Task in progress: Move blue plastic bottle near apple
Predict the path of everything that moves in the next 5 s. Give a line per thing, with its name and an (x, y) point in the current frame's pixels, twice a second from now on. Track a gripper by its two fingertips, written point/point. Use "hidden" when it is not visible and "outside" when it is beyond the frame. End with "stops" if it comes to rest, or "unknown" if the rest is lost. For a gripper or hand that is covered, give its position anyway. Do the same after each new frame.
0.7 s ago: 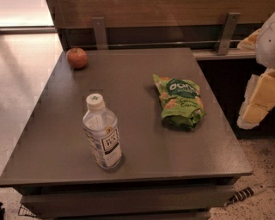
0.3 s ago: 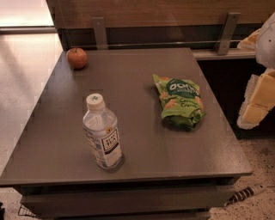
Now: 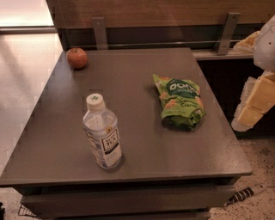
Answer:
robot gripper: (235, 48)/(236, 128) (215, 64)/(214, 141) (191, 72)/(190, 147) (174, 68)/(172, 146) (161, 72)/(155, 149) (149, 81)/(139, 154) (133, 91)/(123, 162) (116, 99)/(108, 173) (105, 110)/(97, 163) (99, 118)/(91, 149) (98, 119)/(90, 148)

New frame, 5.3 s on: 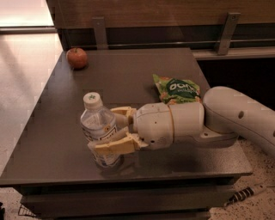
clear plastic bottle with white cap: (101, 131) (109, 93) (116, 54) (113, 26) (115, 20) (115, 19) (112, 20) (109, 22) (106, 30) (105, 41) (105, 46)
robot gripper: (98, 117)/(90, 146) (107, 82)/(100, 105) (110, 46)/(107, 62) (108, 19)/(103, 31) (109, 15)/(104, 24) (109, 15)/(104, 23) (106, 16)/(102, 24) (103, 17)/(99, 26) (100, 26)/(96, 34) (100, 37)/(95, 45) (99, 42)/(94, 50)

